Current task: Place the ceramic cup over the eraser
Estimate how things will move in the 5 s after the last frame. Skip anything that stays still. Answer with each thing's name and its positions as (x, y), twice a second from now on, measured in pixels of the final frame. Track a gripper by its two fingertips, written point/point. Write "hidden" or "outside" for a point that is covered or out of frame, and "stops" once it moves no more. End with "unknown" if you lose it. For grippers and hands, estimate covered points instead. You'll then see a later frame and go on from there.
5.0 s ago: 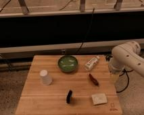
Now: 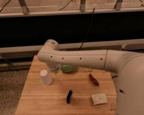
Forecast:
robot's right gripper: (62, 80)/(53, 68) (59, 81)/(49, 70) (56, 81)/(46, 70) (52, 81)/(41, 72) (49, 81)/(40, 73) (46, 78)/(43, 75) (48, 77)/(45, 74) (48, 78)/(39, 71) (49, 78)/(37, 71) (50, 79)/(38, 72) (51, 80)/(39, 73)

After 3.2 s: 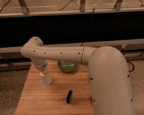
white ceramic cup: (46, 78) (46, 78) (46, 78) (46, 78) (46, 78) (46, 78) (47, 79) (45, 78) (43, 75) (46, 73) (53, 75)
robot's right gripper: (48, 78)/(43, 73) (49, 78)/(37, 70) (50, 78)/(38, 71) (50, 79)/(38, 72) (51, 80)/(39, 74) (51, 79)/(40, 74) (47, 78)/(44, 76) (45, 77)/(45, 76) (42, 72)/(41, 72) (45, 71)/(44, 71) (51, 72)/(50, 71)

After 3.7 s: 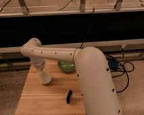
white ceramic cup: (44, 77) (44, 74) (48, 74) (55, 76) (63, 78) (66, 83) (70, 89) (70, 92) (70, 94) (70, 96) (71, 100)
robot's right gripper: (44, 75)/(43, 75) (43, 72)/(42, 71) (47, 71)/(46, 71) (53, 72)/(52, 72) (62, 75)/(61, 75) (67, 81)/(66, 81) (69, 85)/(68, 84) (71, 88)/(70, 87) (70, 89)/(69, 88) (71, 92)/(70, 91) (71, 96)/(70, 95)

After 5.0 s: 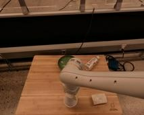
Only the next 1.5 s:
robot's right gripper: (71, 96)/(70, 95) (72, 97)/(69, 95) (78, 99)/(66, 91) (80, 98)/(66, 88)

